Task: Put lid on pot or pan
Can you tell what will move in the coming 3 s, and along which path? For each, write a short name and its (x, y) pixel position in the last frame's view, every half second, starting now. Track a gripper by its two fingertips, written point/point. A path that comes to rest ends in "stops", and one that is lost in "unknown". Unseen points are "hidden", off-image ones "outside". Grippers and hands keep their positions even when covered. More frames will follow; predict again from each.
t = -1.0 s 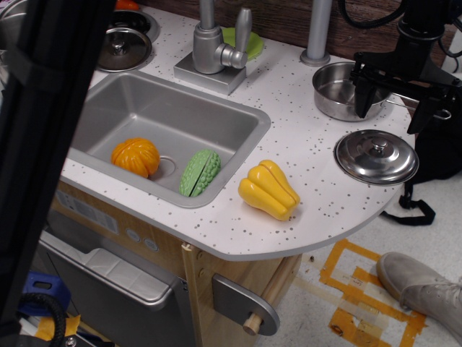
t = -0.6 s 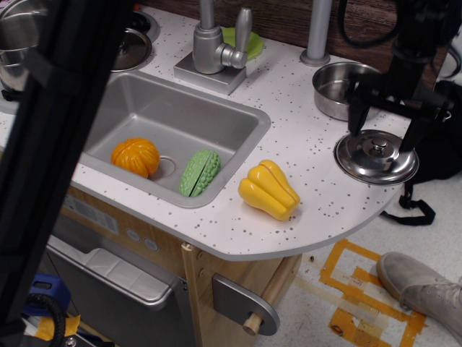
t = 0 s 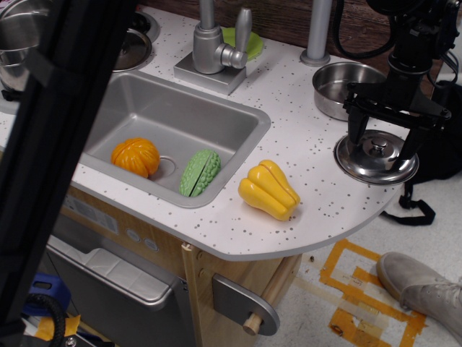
round steel lid with knob: (376, 156) (375, 153) (371, 137) (367, 120) (362, 79) (349, 79) (348, 84)
black robot gripper: (354, 144)/(401, 159) (361, 146)/(391, 155) (361, 130)/(384, 138) (360, 113)/(377, 120) (355, 71)/(371, 78) (341, 72)/(355, 78) (334, 80)/(355, 88)

